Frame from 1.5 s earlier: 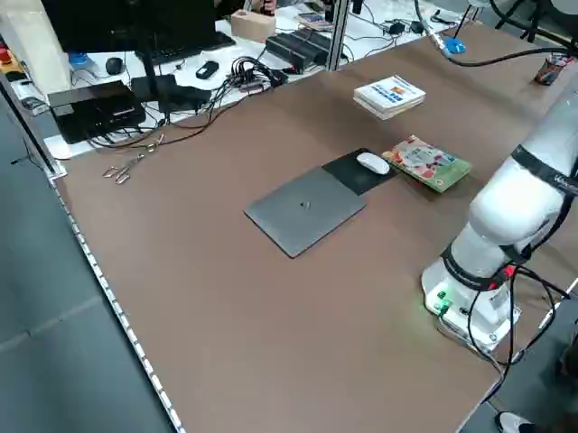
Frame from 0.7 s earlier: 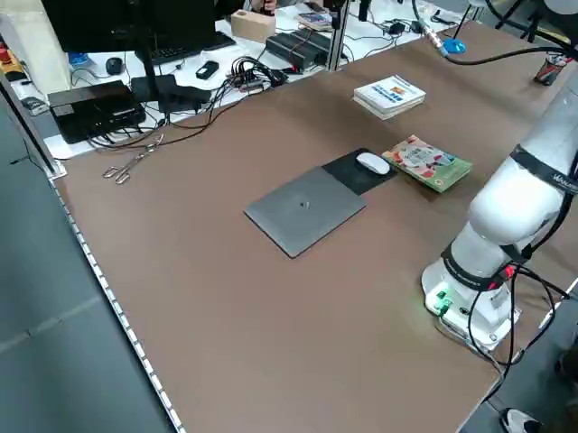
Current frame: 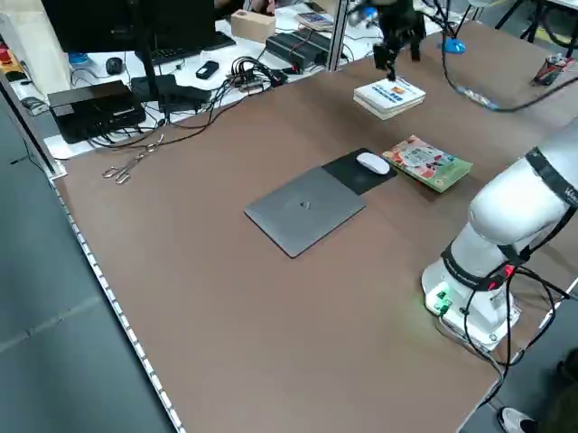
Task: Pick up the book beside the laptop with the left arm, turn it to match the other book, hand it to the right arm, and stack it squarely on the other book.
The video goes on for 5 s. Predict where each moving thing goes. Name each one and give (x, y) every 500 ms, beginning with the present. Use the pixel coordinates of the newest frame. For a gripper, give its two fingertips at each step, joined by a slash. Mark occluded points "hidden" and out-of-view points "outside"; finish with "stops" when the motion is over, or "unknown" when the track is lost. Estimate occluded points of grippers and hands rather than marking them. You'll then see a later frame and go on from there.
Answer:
colorful green illustrated book: (427, 163) (427, 163) (427, 163) (427, 163) (427, 163) (427, 163) (427, 163) (428, 160) (429, 157) (430, 154) (422, 143)
black two-finger gripper: (392, 80)/(416, 60) (402, 116)/(422, 102) (412, 151)/(427, 143) (415, 173)/(427, 167) (412, 187)/(424, 179) (411, 196)/(422, 186) (412, 199)/(423, 188) (412, 194)/(422, 183) (412, 189)/(421, 179) (413, 183)/(421, 174) (409, 161)/(415, 153)

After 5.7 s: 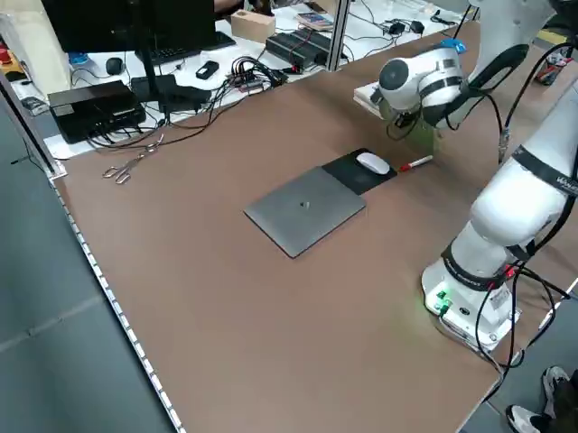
colorful green illustrated book: (412, 126) (400, 92) (391, 78) (383, 71) (382, 69) (392, 77) (392, 81) (391, 84) stops
black two-finger gripper: (403, 129)/(407, 124) (388, 91)/(392, 86) (379, 74)/(383, 70) (371, 63)/(375, 59) (371, 59)/(374, 55) (381, 65)/(384, 60) (380, 70)/(383, 66) (376, 75)/(379, 71) (375, 78)/(378, 74) stops

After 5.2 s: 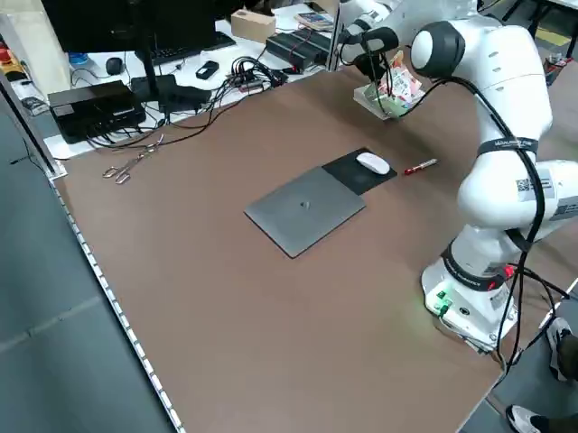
black two-finger gripper: (378, 80)/(382, 76) (378, 81)/(384, 74) (378, 83)/(385, 72) (375, 79)/(387, 69) (376, 75)/(390, 67) (387, 72)/(397, 68) (398, 69)/(404, 69) (392, 78)/(397, 78) (386, 86)/(390, 86) (379, 94)/(384, 94) (378, 92)/(383, 92)

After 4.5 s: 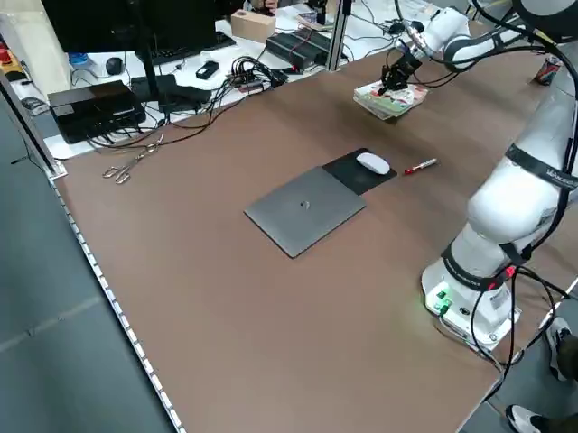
black two-finger gripper: (379, 94)/(384, 94) (378, 92)/(383, 92) (377, 89)/(382, 89) (377, 88)/(381, 88) (376, 88)/(380, 88) (393, 59)/(398, 60) (411, 31)/(416, 32) outside outside outside outside

